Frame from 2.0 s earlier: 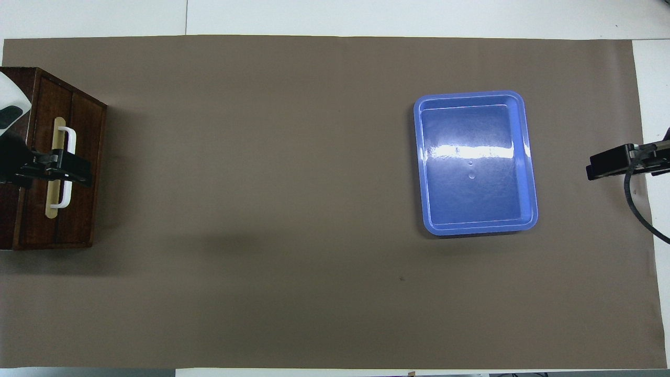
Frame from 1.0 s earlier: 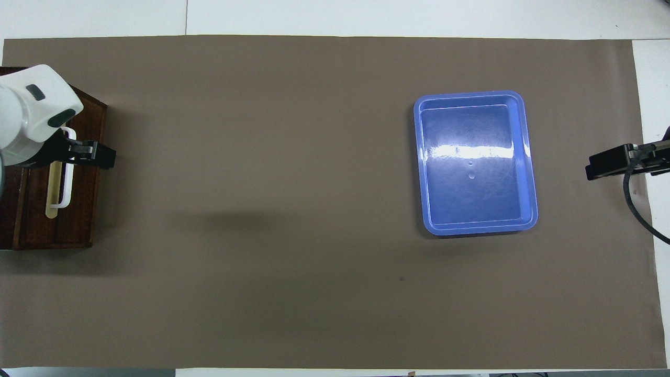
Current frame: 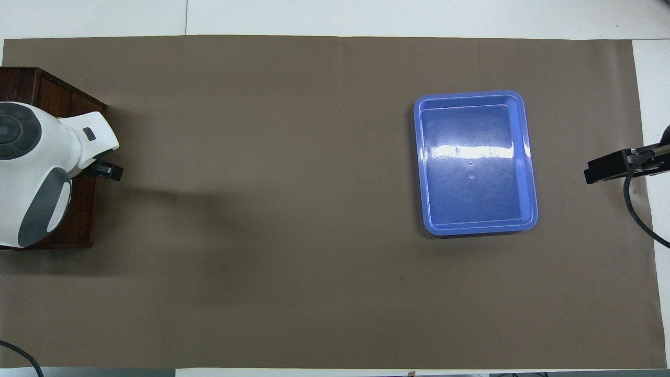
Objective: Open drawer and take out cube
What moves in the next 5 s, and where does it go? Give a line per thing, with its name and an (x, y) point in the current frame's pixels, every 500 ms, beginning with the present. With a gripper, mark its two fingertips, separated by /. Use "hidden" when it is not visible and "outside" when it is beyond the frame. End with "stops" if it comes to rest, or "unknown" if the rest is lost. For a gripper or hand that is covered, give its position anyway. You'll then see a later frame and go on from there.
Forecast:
wooden drawer with white handle: (38, 161) (38, 161) (49, 161) (66, 161) (82, 161) stops
robot's left gripper: (108, 171)/(59, 158) (111, 172)/(65, 160) (162, 166)/(117, 160) (175, 165)/(130, 163) (185, 156)/(141, 158) (166, 126)/(119, 135) (56, 127)/(15, 162) (71, 148)/(54, 192) (57, 158)/(55, 203) (77, 151)/(79, 195) (86, 157)/(86, 199)
robot's right gripper: (650, 167)/(591, 175) (630, 177)/(574, 189) (630, 178)/(574, 190) (634, 178)/(578, 189) (634, 178)/(578, 189) (632, 178)/(576, 190) (613, 173)/(563, 192) (577, 169)/(539, 197) (520, 168)/(499, 209) (456, 180)/(454, 228) (380, 182)/(388, 229)

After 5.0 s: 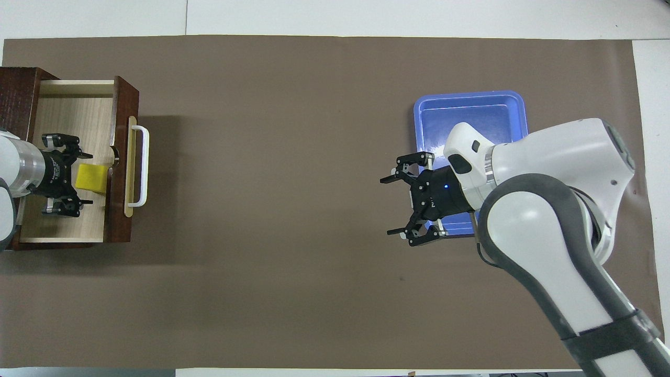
yellow cube: (92, 178) (87, 174) (148, 162) (210, 182) (254, 197) (260, 201) (263, 202) (265, 202) (265, 204) (264, 204) (257, 206)
robot's left gripper: (86, 157)/(86, 199) (79, 161)/(80, 186) (124, 145)/(126, 174) (220, 171)/(225, 197) (242, 186)/(247, 212) (243, 189)/(249, 216) (247, 190)/(253, 217) (247, 190)/(253, 217) (249, 193)/(254, 220) (247, 193)/(253, 220) (233, 175)/(243, 222)
robot's right gripper: (382, 182)/(389, 229) (316, 200)/(325, 247) (299, 201)/(302, 249) (294, 195)/(297, 243) (281, 187)/(288, 234) (274, 180)/(282, 225) (268, 179)/(275, 225) (260, 187)/(266, 233) (260, 193)/(263, 220) stops

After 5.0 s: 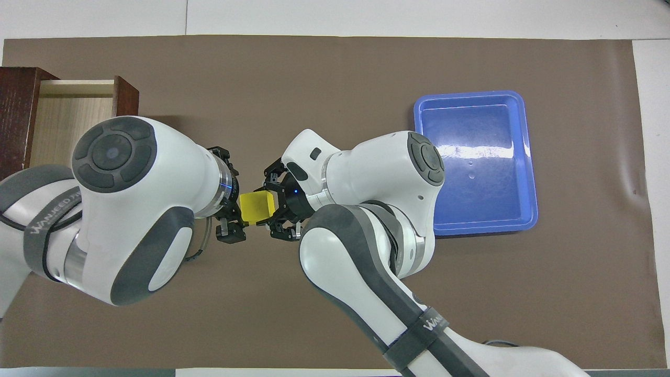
wooden drawer with white handle: (82, 161) (82, 161) (82, 161) (72, 164) (50, 162) (38, 161) stops
yellow cube: (256, 206) (261, 202) (311, 177) (420, 151) (450, 173) (464, 193) (458, 196) stops
robot's left gripper: (234, 176)/(244, 222) (167, 153)/(169, 198) (152, 142)/(149, 184) (116, 135)/(113, 178) (53, 137)/(54, 179) (50, 139)/(49, 181) (83, 150)/(51, 189) (104, 173)/(52, 191) (110, 175)/(57, 186) (111, 176)/(57, 186) (102, 176)/(48, 183)
robot's right gripper: (257, 193)/(260, 221) (259, 189)/(262, 217) (324, 157)/(326, 185) (419, 138)/(419, 163) (460, 157)/(459, 180) (464, 181)/(462, 204) (455, 186)/(454, 207) (455, 180)/(454, 210) (453, 162)/(452, 201) (458, 145)/(460, 192) (492, 145)/(484, 199)

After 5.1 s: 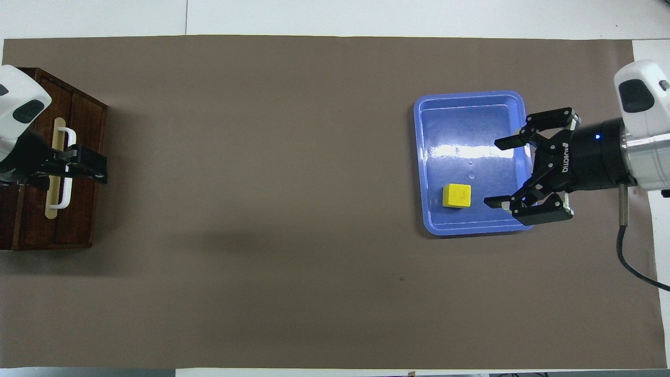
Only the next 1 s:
robot's left gripper: (102, 177)/(47, 183) (86, 173)/(30, 177) (86, 173)/(30, 177)
robot's right gripper: (498, 147)/(488, 200) (582, 159)/(544, 192) (637, 182)/(578, 190)

